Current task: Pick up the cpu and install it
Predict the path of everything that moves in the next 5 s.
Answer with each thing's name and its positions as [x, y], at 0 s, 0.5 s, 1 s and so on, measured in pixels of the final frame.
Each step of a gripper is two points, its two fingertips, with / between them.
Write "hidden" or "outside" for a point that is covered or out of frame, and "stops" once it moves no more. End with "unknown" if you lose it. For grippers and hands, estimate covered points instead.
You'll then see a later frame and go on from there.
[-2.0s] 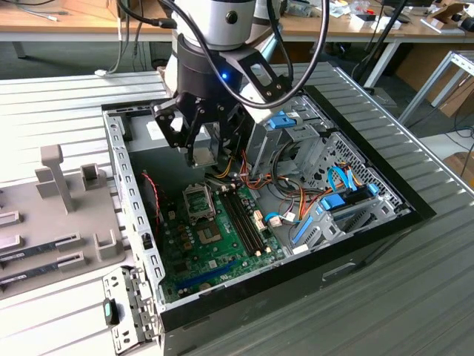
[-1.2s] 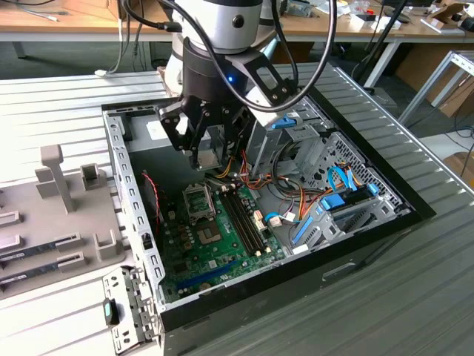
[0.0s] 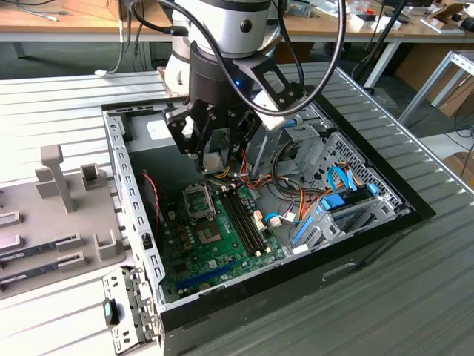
square silver CPU chip: [213, 163] [215, 164] [217, 165] [218, 166] [220, 168] [222, 171] [223, 173] [223, 174] [223, 176] stops
gripper: [224, 163]/[200, 167] [226, 164]/[202, 169] [228, 165]/[205, 170] [230, 166]/[207, 171] [232, 168]/[209, 173] [234, 172]/[210, 177] [234, 174]/[211, 179] [234, 175]/[211, 180] [234, 177]/[210, 182] stops

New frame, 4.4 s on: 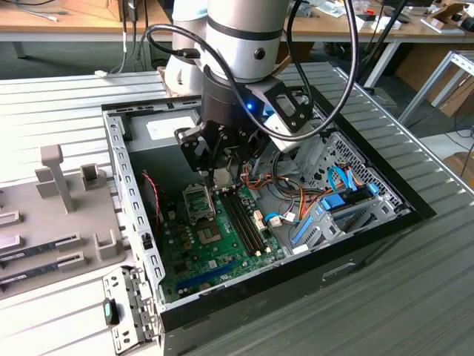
square silver CPU chip: [222, 178] [222, 179] [221, 181] [221, 182] [221, 184] [220, 186] [220, 188] [220, 188] stops
gripper: [233, 178]/[210, 184] [233, 180]/[210, 185] [232, 181]/[209, 186] [232, 183]/[209, 188] [232, 184]/[209, 189] [231, 185]/[209, 191] [231, 187]/[208, 192] [230, 188]/[208, 193] stops

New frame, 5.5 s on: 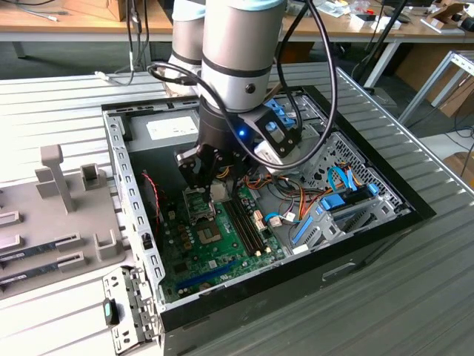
square silver CPU chip: [218, 193] [218, 194] [218, 195] [218, 196] [218, 197] [218, 197] [218, 198] [217, 200] [217, 202] [216, 204] [215, 207]
gripper: [229, 193]/[207, 198] [229, 194]/[207, 200] [228, 195]/[207, 201] [228, 196]/[206, 202] [228, 197]/[206, 203] [228, 198]/[206, 204] [228, 199]/[207, 204] [228, 199]/[207, 204] [228, 201]/[206, 206] [227, 204]/[205, 209] [225, 207]/[204, 213]

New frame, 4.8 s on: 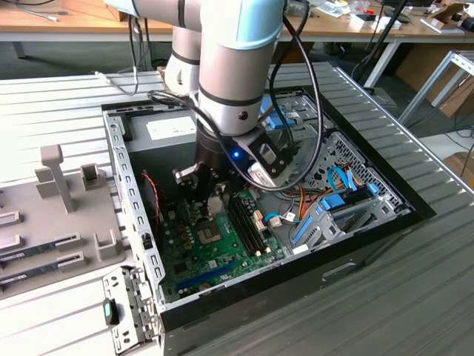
square silver CPU chip: [216, 205] [214, 209] [212, 212] [212, 215] [211, 218] [212, 224] [212, 227] [211, 229] stops
gripper: [225, 206]/[205, 211] [223, 211]/[202, 217] [222, 214]/[201, 220] [221, 215]/[201, 221] [221, 217]/[201, 223] [222, 223]/[202, 229] [222, 226]/[202, 232] [221, 228]/[201, 234] [221, 230]/[201, 237] stops

